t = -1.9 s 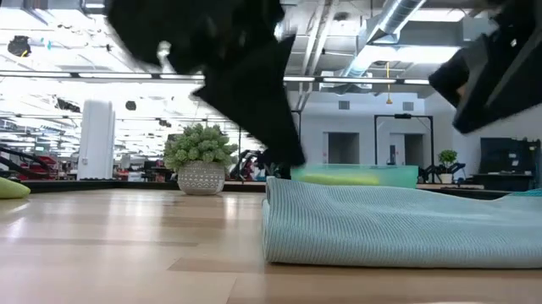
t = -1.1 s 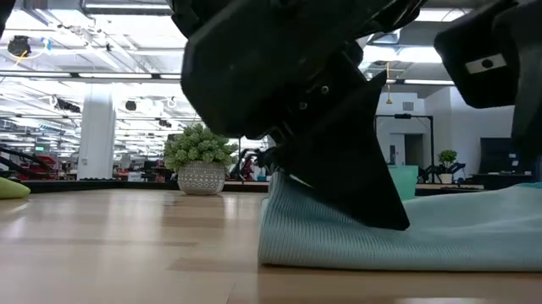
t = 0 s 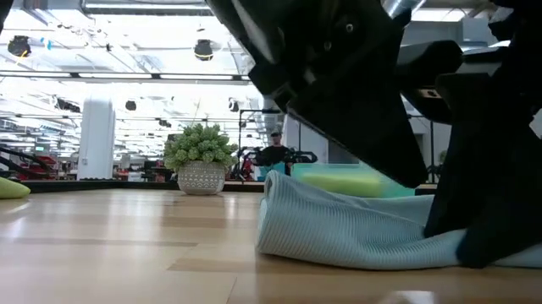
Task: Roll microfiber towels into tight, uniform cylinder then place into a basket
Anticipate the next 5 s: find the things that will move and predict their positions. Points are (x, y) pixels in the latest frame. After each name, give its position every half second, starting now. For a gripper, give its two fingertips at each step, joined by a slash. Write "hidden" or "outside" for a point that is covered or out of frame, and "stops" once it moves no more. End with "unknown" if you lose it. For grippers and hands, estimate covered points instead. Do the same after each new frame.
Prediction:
light blue microfiber towel: (405, 228) (403, 226) (432, 186) (423, 198) (406, 231) (404, 201) (401, 180) (399, 195) (397, 210) (394, 215) (380, 219)
robot's left gripper: (415, 181)/(415, 181) (383, 228)/(383, 228) (421, 252)/(421, 252) (393, 179)/(393, 179) (306, 183)/(306, 183) (256, 198)/(256, 198) (298, 199)/(298, 199) (303, 210)/(303, 210) (155, 188)/(155, 188) (274, 83)/(274, 83) (286, 196)/(286, 196)
robot's right gripper: (460, 255)/(428, 234) (475, 245)/(467, 241) outside outside (505, 182)/(492, 183) (502, 87)/(491, 92) (475, 100)/(466, 103) (429, 122)/(423, 125) (394, 170)/(387, 172) (398, 135)/(367, 149) (500, 129)/(457, 137)

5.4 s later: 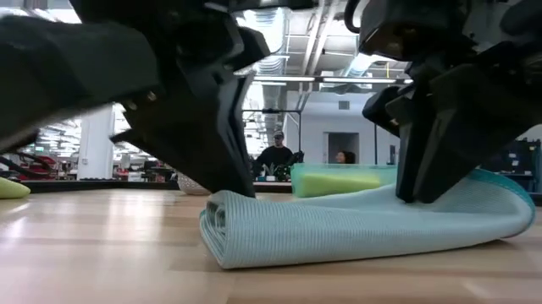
light blue microfiber towel: (366, 221) (366, 221) (352, 224) (348, 225) (347, 225) (347, 225) (345, 226) (353, 227) (371, 218) (365, 192) (376, 205)
robot's left gripper: (246, 204)/(246, 204) (263, 170)/(263, 170) (228, 230)/(228, 230) (223, 234)/(223, 234) (252, 178)/(252, 178) (260, 208)/(260, 208) (255, 228)/(255, 228) (253, 196)/(253, 196) (257, 244)/(257, 244) (250, 225)/(250, 225) (275, 217)/(275, 217)
robot's right gripper: (427, 197)/(407, 196) (408, 183)/(390, 184) (436, 203)/(409, 200) (460, 215)/(435, 208) (478, 127)/(423, 133) (414, 238)/(363, 214) (433, 262)/(361, 222) (389, 243)/(384, 240) (410, 195)/(401, 193) (390, 153)/(384, 154) (433, 158)/(423, 160)

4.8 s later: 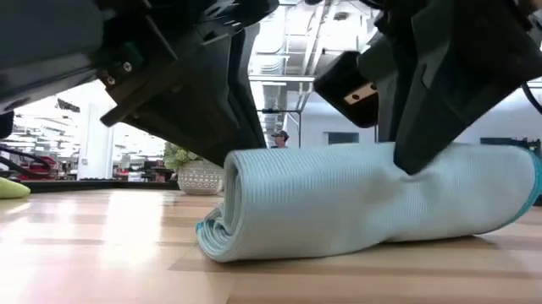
light blue microfiber towel: (369, 201) (386, 211) (347, 207) (325, 207) (322, 216) (305, 209) (286, 211) (269, 204) (252, 198) (243, 194) (264, 200)
robot's left gripper: (270, 176)/(270, 176) (325, 259)/(325, 259) (291, 218)/(291, 218) (304, 84)/(304, 84) (248, 201)/(248, 201) (218, 213)/(218, 213) (202, 214)/(202, 214) (177, 212)/(177, 212) (180, 120)/(180, 120) (217, 159)/(217, 159) (174, 152)/(174, 152)
robot's right gripper: (410, 160)/(399, 162) (467, 148)/(451, 152) (380, 172)/(371, 174) (350, 170)/(343, 172) (339, 193)/(333, 195) (305, 153)/(288, 167) (391, 164)/(338, 162) (400, 173)/(374, 173) (389, 163)/(383, 164) (336, 147)/(332, 151) (377, 195)/(371, 200)

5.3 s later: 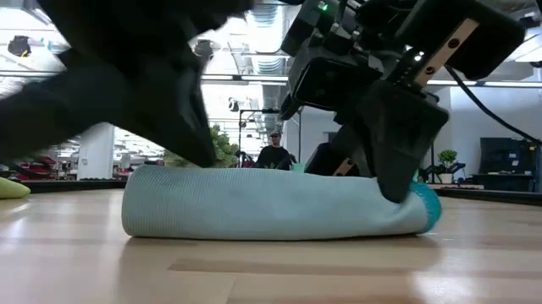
light blue microfiber towel: (276, 204) (286, 203) (315, 195) (334, 203) (344, 217) (354, 230) (356, 233) (356, 233) (355, 225) (352, 205) (349, 186)
robot's left gripper: (209, 164)/(209, 164) (258, 239)/(258, 239) (252, 247)/(251, 247) (270, 137)/(270, 137) (206, 234)/(206, 234) (207, 235)/(207, 235) (208, 235)/(208, 235) (209, 234)/(209, 234) (211, 189)/(211, 189) (243, 205)/(243, 205) (266, 234)/(266, 234)
robot's right gripper: (394, 194)/(390, 197) (417, 151)/(412, 155) (411, 177)/(407, 182) (420, 197)/(406, 211) (428, 175)/(393, 212) (395, 112)/(363, 138) outside (490, 103)/(356, 133) (459, 262)/(362, 233) (457, 208)/(442, 208) (389, 154)/(380, 159)

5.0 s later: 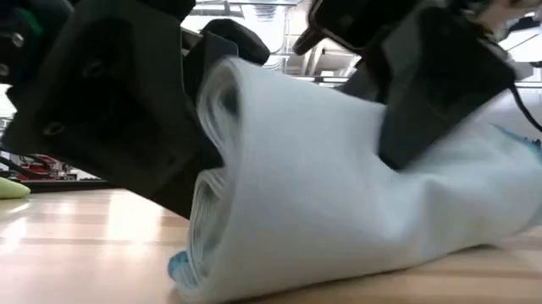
light blue microfiber towel: (349, 186) (330, 183) (315, 197) (305, 205) (299, 206) (290, 211) (271, 218) (259, 217) (261, 215) (261, 216) (264, 212)
robot's left gripper: (266, 234)/(266, 234) (270, 87)/(270, 87) (261, 150)/(261, 150) (222, 216)/(222, 216) (214, 223)/(214, 223) (213, 224)/(213, 224) (183, 207)/(183, 207) (191, 213)/(191, 213) (180, 231)/(180, 231) (179, 234)/(179, 234) (184, 210)/(184, 210)
robot's right gripper: (389, 154)/(380, 159) (338, 155)/(333, 161) (320, 196)/(314, 203) (321, 201)/(312, 213) (312, 139)/(292, 177) (401, 119)/(383, 132) (350, 225)/(346, 228) (348, 218)/(342, 223) (337, 98)/(301, 153) (290, 172)/(257, 191) (287, 247)/(271, 247)

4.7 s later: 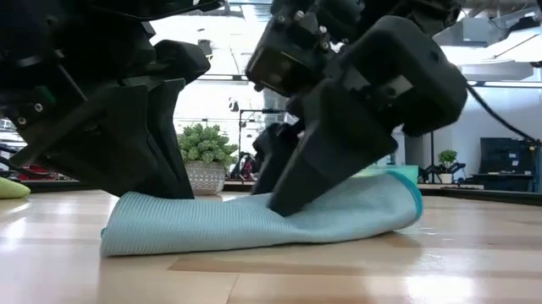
light blue microfiber towel: (261, 216) (266, 209) (385, 157) (365, 128) (361, 142) (351, 156) (349, 172) (351, 182) stops
robot's left gripper: (179, 235)/(179, 235) (180, 133)/(180, 133) (78, 58)/(78, 58) (102, 56)/(102, 56) (102, 55)/(102, 55) (155, 75)/(155, 75) (233, 198)/(233, 198) (248, 71)/(248, 71) (242, 83)/(242, 83) (242, 84)/(242, 84) (241, 89)/(241, 89)
robot's right gripper: (284, 220)/(254, 224) (284, 230)/(279, 230) (366, 156)/(362, 156) (350, 112)/(350, 110) (355, 147)/(355, 146) (341, 157)/(341, 156) (348, 177)/(347, 177) (352, 184)/(351, 184) (350, 184)/(349, 182) (354, 158)/(355, 158) (355, 189)/(356, 189)

